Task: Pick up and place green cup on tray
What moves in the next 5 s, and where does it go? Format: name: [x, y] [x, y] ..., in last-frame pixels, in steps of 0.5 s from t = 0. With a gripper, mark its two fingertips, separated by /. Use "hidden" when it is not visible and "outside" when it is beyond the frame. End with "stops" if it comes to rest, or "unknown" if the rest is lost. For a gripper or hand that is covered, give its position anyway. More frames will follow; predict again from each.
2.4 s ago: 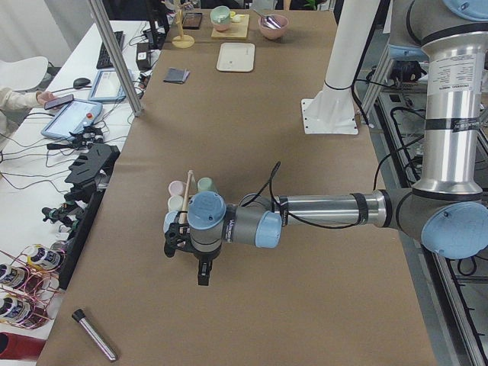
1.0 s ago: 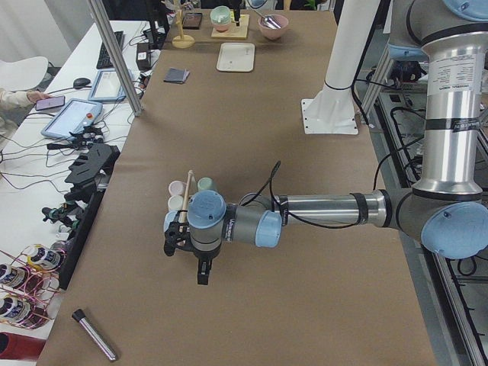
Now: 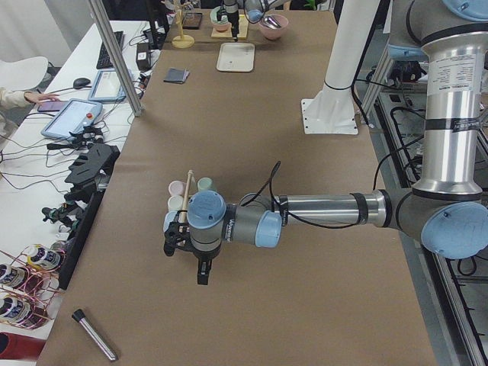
cream tray: [236, 57] [236, 57] [236, 57] [236, 57] [236, 56] [236, 56] [235, 55] [234, 54] [233, 53] [227, 58] [223, 66]
robot's left gripper: [205, 278]/[209, 250] [205, 279]/[209, 251] [205, 280]/[209, 251] [204, 278]/[208, 250] [203, 254]/[209, 227] [209, 216]/[217, 193] [215, 186]/[226, 167] [225, 146]/[239, 134] [232, 127]/[251, 126] [225, 135]/[246, 141] [219, 154]/[238, 165]
robot's right gripper: [237, 41]/[239, 34] [239, 44]/[240, 39] [240, 46]/[241, 42] [241, 45]/[242, 42] [242, 45]/[243, 43] [243, 44]/[243, 43] [242, 44]/[242, 43] [243, 41]/[243, 41] [242, 38]/[242, 38] [235, 37]/[235, 37] [232, 51]/[232, 51]

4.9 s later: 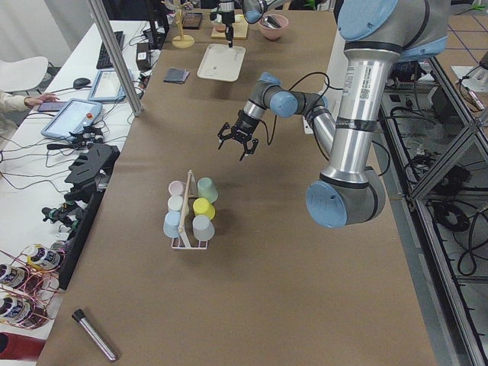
cream tray: [222, 63] [229, 83] [237, 103] [242, 112] [245, 119] [246, 121] stops
robot's left gripper: [220, 150]/[239, 160] [220, 161]/[236, 176] [221, 170]/[234, 187] [219, 175]/[230, 192] [218, 178]/[228, 195] [218, 183]/[228, 200] [217, 184]/[226, 200] [214, 181]/[221, 197] [208, 181]/[216, 198] [206, 185]/[214, 201] [205, 186]/[211, 200]
robot's right gripper: [232, 47]/[232, 47] [236, 68]/[236, 68] [244, 85]/[244, 85] [250, 95]/[250, 94] [252, 99]/[252, 99] [251, 99]/[251, 98] [239, 87]/[239, 82] [228, 64]/[226, 59] [227, 43]/[225, 38] [233, 32]/[234, 25] [246, 25]/[248, 18]

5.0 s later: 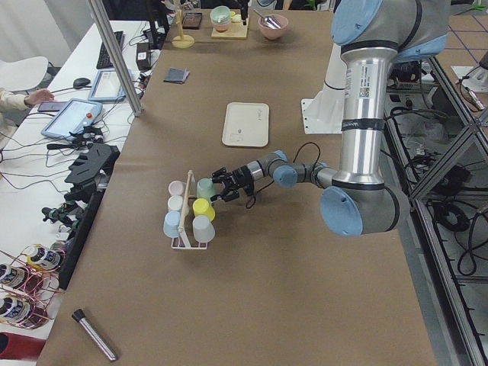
green cup: [206, 190] [202, 182] [200, 174] [203, 165] [208, 152] [214, 142] [225, 135] [237, 116] [239, 108] [240, 110] [241, 112]
robot's left gripper: [205, 186]/[210, 199] [200, 179]/[205, 191] [199, 171]/[202, 183] [203, 162]/[205, 175] [207, 139]/[208, 156] [214, 135]/[220, 149] [225, 129]/[235, 133] [231, 113]/[243, 112] [233, 108]/[244, 103] [234, 106]/[245, 101] [237, 109]/[248, 103]
robot's right gripper: [247, 24]/[249, 17] [255, 14]/[257, 8] [256, 7]/[259, 2] stops

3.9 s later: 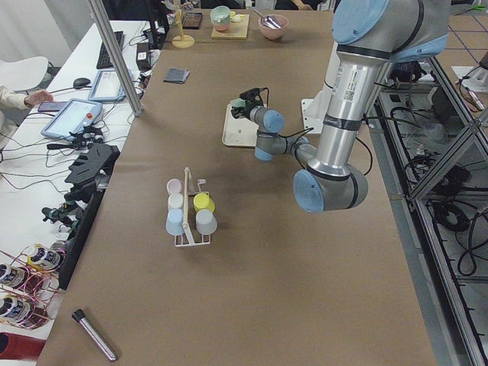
robot's left gripper: [234, 108]/[245, 104] [233, 106]/[244, 101] [237, 108]/[248, 103] [237, 113]/[248, 107] [236, 113]/[247, 107] [236, 113]/[248, 107] [236, 115]/[251, 107] [240, 105]/[257, 97] [217, 101]/[233, 92] [179, 136]/[193, 124] [167, 214]/[175, 192]

